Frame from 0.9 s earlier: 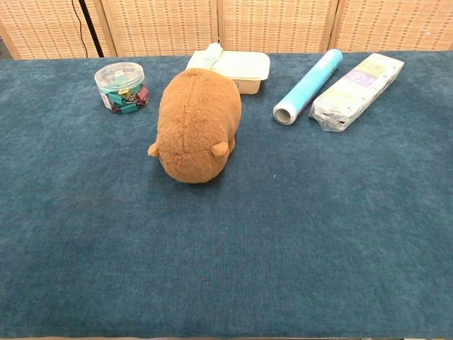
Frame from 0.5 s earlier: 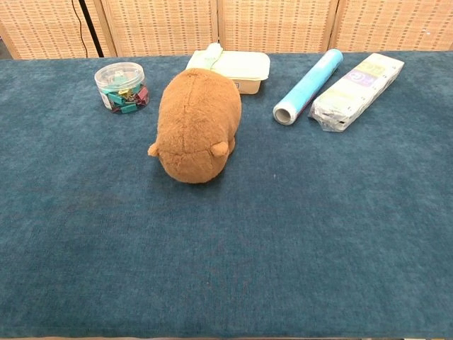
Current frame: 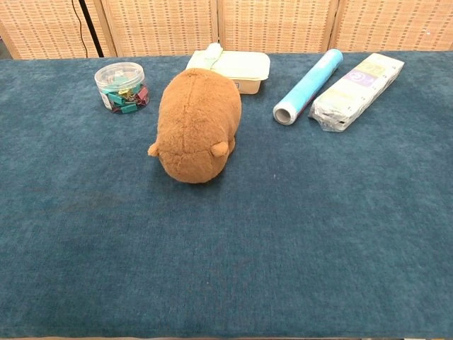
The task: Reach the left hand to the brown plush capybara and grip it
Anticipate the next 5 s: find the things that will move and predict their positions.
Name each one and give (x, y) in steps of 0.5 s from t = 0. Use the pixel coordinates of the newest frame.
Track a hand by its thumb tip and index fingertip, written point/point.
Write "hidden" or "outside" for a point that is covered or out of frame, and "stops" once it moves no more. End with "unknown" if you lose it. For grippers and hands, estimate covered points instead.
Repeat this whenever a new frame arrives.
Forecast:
left robot hand: outside (30, 154)/(38, 123) (90, 156)/(98, 134) (127, 155)/(134, 135) (141, 156)/(151, 124) (150, 156)/(162, 113) (154, 157)/(166, 106) (158, 155)/(170, 107) (159, 153)/(167, 123) (160, 152)/(165, 135) (163, 151)/(163, 140)

